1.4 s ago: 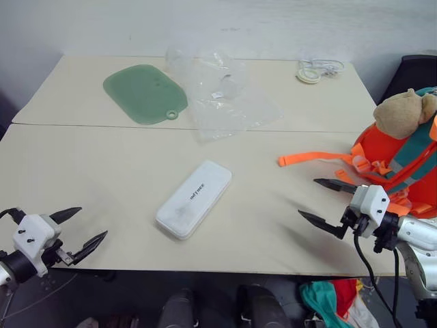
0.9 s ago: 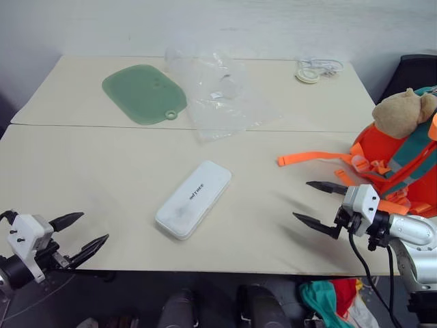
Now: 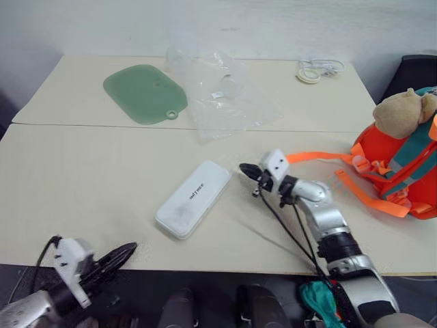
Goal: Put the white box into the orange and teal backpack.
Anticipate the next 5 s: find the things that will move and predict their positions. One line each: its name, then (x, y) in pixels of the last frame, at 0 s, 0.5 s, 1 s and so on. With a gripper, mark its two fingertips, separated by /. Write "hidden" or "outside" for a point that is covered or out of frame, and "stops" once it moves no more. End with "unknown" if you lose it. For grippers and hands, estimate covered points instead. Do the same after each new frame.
white box: (194, 200) (188, 201) (185, 201) (184, 202) (186, 203) (195, 199) (197, 200) (199, 199) (200, 198) (198, 194) (186, 185)
left gripper: (136, 243)/(137, 245) (152, 230)/(154, 232) (142, 212)/(144, 213) (135, 223)/(136, 225) (141, 210)/(143, 214) (156, 201)/(156, 206) (152, 202)/(147, 210) (161, 195)/(153, 207) (182, 192)/(172, 206) (187, 191)/(178, 202) (175, 187)/(169, 191)
right gripper: (240, 165)/(240, 167) (223, 168)/(223, 170) (228, 194)/(228, 196) (239, 190)/(239, 191) (229, 195)/(229, 197) (239, 206)/(239, 208) (244, 202)/(244, 204) (245, 200)/(245, 202) (243, 200)/(243, 202) (258, 203)/(256, 207) (333, 201)/(320, 211)

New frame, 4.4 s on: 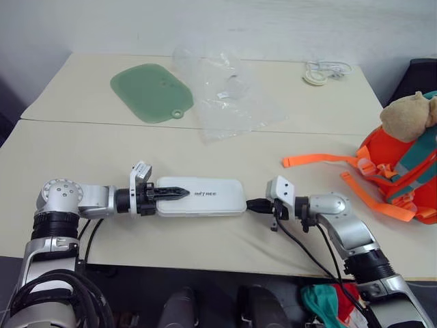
white box: (201, 197) (186, 183) (187, 194) (176, 194) (131, 173) (115, 161) (123, 152) (158, 145) hidden hidden hidden
orange and teal backpack: (408, 158) (408, 158) (405, 156) (398, 141) (357, 127) (289, 132) (246, 139) (250, 140) (254, 140) stops
beige plush keychain: (403, 114) (403, 114) (397, 111) (383, 97) (308, 93) (252, 127) (218, 153) (213, 154) (211, 151) stops
left gripper: (190, 193)/(181, 204) (174, 184)/(169, 191) (176, 200)/(170, 191) (166, 202)/(160, 190) (125, 181)/(119, 175) (110, 173)/(103, 166) (117, 167)/(109, 159) (150, 156)/(141, 146) (210, 145)/(204, 132) (204, 155)/(199, 133) (195, 164)/(189, 127)
right gripper: (244, 203)/(244, 205) (314, 204)/(306, 215) (410, 188)/(374, 196) (381, 145)/(353, 150) (293, 133)/(282, 139) (261, 153)/(257, 162) (248, 173)/(247, 183) (243, 180)/(243, 190) (240, 181)/(240, 191) (237, 180)/(236, 190) (237, 176)/(235, 186)

